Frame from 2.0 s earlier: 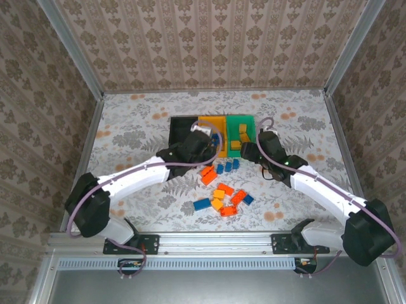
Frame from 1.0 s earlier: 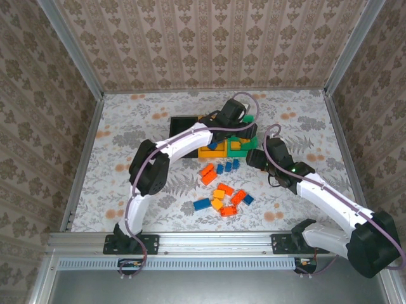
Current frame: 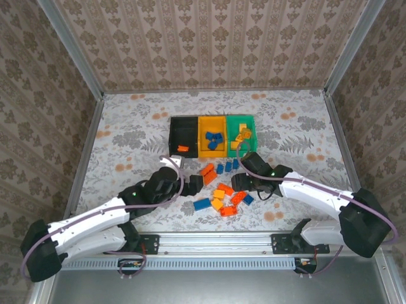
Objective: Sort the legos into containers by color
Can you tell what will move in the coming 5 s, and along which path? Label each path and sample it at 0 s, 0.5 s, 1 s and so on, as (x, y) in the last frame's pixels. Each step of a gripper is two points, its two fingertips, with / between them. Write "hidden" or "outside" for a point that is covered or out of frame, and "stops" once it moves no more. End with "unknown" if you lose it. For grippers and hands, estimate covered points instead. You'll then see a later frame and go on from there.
small blue brick: (248, 199) (248, 199) hidden hidden hidden hidden hidden hidden (206, 143) stops
long blue brick: (202, 204) (202, 204) (202, 204) (202, 204) (202, 204) (202, 204) (202, 204) (202, 204) (202, 204) (202, 201) (200, 189)
robot's left gripper: (179, 173)/(200, 177) (173, 175)/(194, 177) (170, 175)/(191, 176) (168, 175)/(190, 176) (166, 176)/(187, 176) (160, 179)/(182, 178) (157, 182)/(178, 180) (164, 183)/(185, 184) (191, 190)/(211, 200) (190, 196)/(206, 208) (198, 199)/(206, 206)
robot's right gripper: (236, 183)/(251, 181) (245, 198)/(261, 196) (246, 203)/(262, 199) (244, 195)/(257, 192) (245, 190)/(252, 189) (197, 149)/(204, 147) (204, 133)/(212, 132) (209, 139)/(223, 139) (226, 159)/(242, 160) (230, 154)/(245, 155) (233, 152)/(249, 154)

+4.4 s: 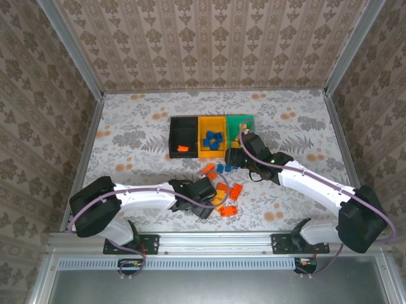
long blue brick: (202, 204) (201, 191) (200, 179) (199, 164) hidden hidden (210, 144) stops
long orange brick: (235, 192) (235, 192) (235, 192) (235, 192) (235, 192) (235, 192) (235, 192) (238, 193) (243, 195) (234, 185) (206, 159)
robot's left gripper: (189, 195)/(206, 208) (197, 199)/(207, 207) (196, 192)/(202, 196) (206, 140)/(212, 142) (207, 130)/(222, 134) (203, 140)/(225, 147) (172, 174)/(194, 178) (168, 179)/(190, 180) (166, 179)/(188, 180) (163, 181)/(185, 182) (152, 184)/(174, 185)
robot's right gripper: (229, 155)/(244, 156) (233, 152)/(248, 154) (236, 153)/(251, 155) (240, 156)/(256, 159) (241, 156)/(257, 159) (232, 167)/(247, 167) (221, 189)/(237, 185) (229, 182)/(246, 184) (237, 187)/(248, 189) (238, 183)/(245, 183) (184, 139)/(190, 138)

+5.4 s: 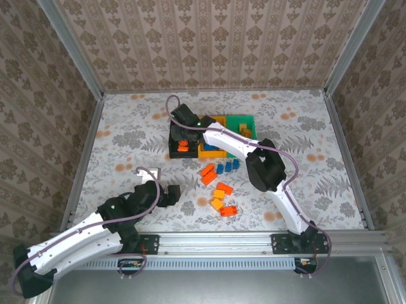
yellow square brick: (219, 194) (219, 194) (219, 194) hidden hidden hidden hidden hidden (246, 146) stops
robot's left gripper: (153, 186)/(176, 187) (161, 186)/(183, 188) (197, 178)/(215, 185) (212, 187)/(228, 197) (213, 187)/(226, 196) (214, 190)/(222, 196) (219, 152)/(228, 156) (234, 125)/(243, 128) (230, 125)/(248, 131) (202, 146)/(224, 152) (174, 166)/(196, 169)
robot's right gripper: (176, 133)/(184, 131) (181, 131)/(196, 128) (222, 156)/(238, 155) (243, 154)/(260, 156) (249, 152)/(265, 155) (249, 153)/(266, 155) (251, 155)/(267, 159) (251, 157)/(268, 161) (249, 160)/(266, 163) (223, 177)/(239, 174) (217, 189)/(231, 181)

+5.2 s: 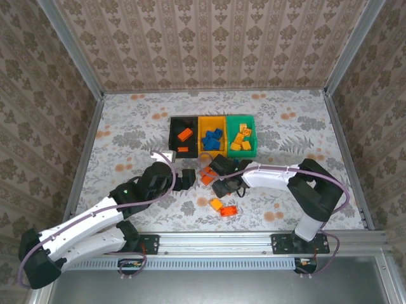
long orange brick: (225, 189) hidden hidden hidden hidden (183, 144) (183, 144) (183, 144) hidden hidden hidden
robot's left gripper: (169, 168)/(191, 170) (167, 168)/(189, 170) (159, 177)/(181, 178) (158, 181)/(180, 182) (165, 183)/(187, 185) (203, 189)/(221, 199) (211, 196)/(224, 205) (212, 197)/(220, 203) (182, 151)/(191, 153) (207, 122)/(216, 124) (236, 122)/(247, 125)
robot's right gripper: (219, 190)/(230, 183) (223, 188)/(228, 185) (194, 153)/(199, 150) (175, 129)/(182, 127) (175, 131)/(190, 127) (213, 144)/(230, 142) (230, 146)/(247, 146) (234, 144)/(251, 144) (236, 145)/(252, 145) (244, 148)/(261, 150) (251, 148)/(268, 151)

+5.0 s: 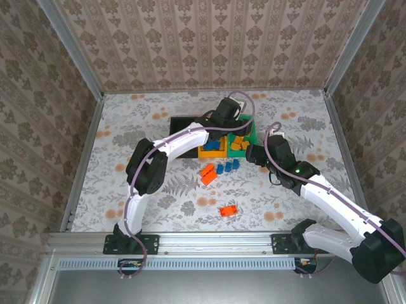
long orange brick: (228, 211) (228, 211) (228, 211) hidden hidden hidden hidden (183, 141) stops
robot's left gripper: (235, 122)/(248, 125) (222, 119)/(243, 124) (186, 157)/(207, 161) (164, 174)/(186, 174) (162, 176)/(183, 176) (159, 179)/(180, 178) (158, 181)/(179, 180) (160, 181)/(182, 181) (190, 168)/(206, 173) (199, 162)/(211, 168) (204, 166)/(209, 170)
robot's right gripper: (251, 148)/(268, 151) (245, 153)/(263, 154) (221, 198)/(240, 190) (221, 213)/(238, 203) (222, 210)/(234, 203) (188, 155)/(202, 150) (171, 134)/(186, 130) (173, 135)/(191, 130) (208, 146)/(228, 141) (231, 148)/(251, 146) (237, 147)/(257, 146)

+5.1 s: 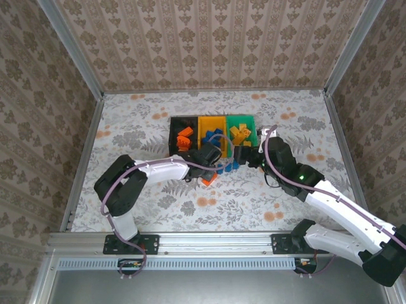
long orange brick: (210, 179) (210, 180) (210, 181) (210, 181) (210, 181) hidden hidden hidden hidden hidden (187, 134)
robot's left gripper: (205, 167)/(209, 170) (196, 159)/(199, 160) (177, 132)/(181, 133) (175, 131)/(198, 136) (202, 167)/(220, 177) (206, 180)/(216, 186) (202, 172)/(208, 175) (182, 133)/(188, 134) (177, 127)/(195, 128) (187, 143)/(209, 149) (175, 173)/(197, 175)
robot's right gripper: (237, 147)/(257, 146) (238, 147)/(258, 146) (238, 148)/(258, 148) (239, 149)/(259, 149) (240, 150)/(261, 150) (243, 148)/(263, 149) (244, 147)/(264, 148) (243, 150)/(264, 151) (241, 161)/(260, 161) (234, 166)/(250, 166) (234, 161)/(245, 162)

